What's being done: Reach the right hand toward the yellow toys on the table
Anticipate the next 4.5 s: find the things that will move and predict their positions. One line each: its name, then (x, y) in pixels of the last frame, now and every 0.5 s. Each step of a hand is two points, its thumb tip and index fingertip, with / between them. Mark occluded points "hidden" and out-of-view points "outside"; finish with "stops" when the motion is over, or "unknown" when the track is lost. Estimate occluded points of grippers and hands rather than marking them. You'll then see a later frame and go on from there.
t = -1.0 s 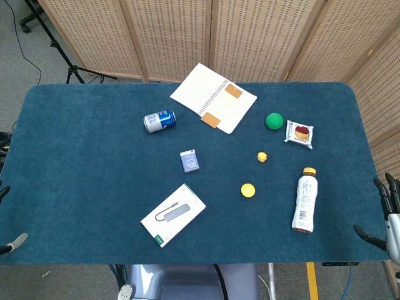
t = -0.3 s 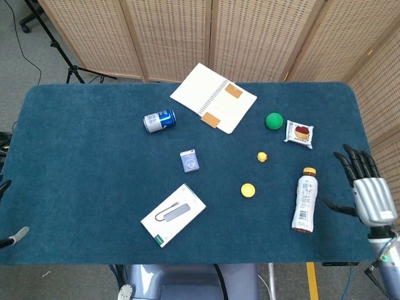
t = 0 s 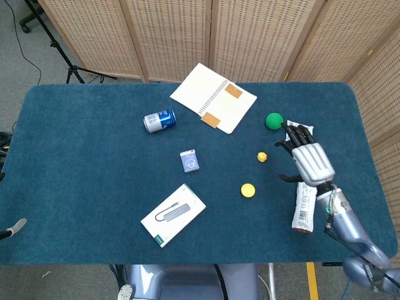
small yellow duck toy: (262, 157) (262, 157) (262, 157) (261, 157) (253, 160) (243, 181) (243, 189) (245, 190) stops
left robot hand: (26, 219)/(4, 173) (25, 216)/(2, 170) (30, 212)/(11, 167) (31, 212)/(11, 166) (32, 213)/(13, 168) (36, 215)/(20, 169) (38, 215)/(24, 169) stops
right robot hand: (279, 176)/(276, 144) (268, 169)/(265, 146) (264, 163)/(264, 151) (262, 163)/(260, 152) (254, 166)/(251, 154) (246, 188)/(241, 176) (247, 196)/(241, 183) (249, 198)/(243, 184) (250, 195)/(243, 180) (251, 193)/(242, 176)

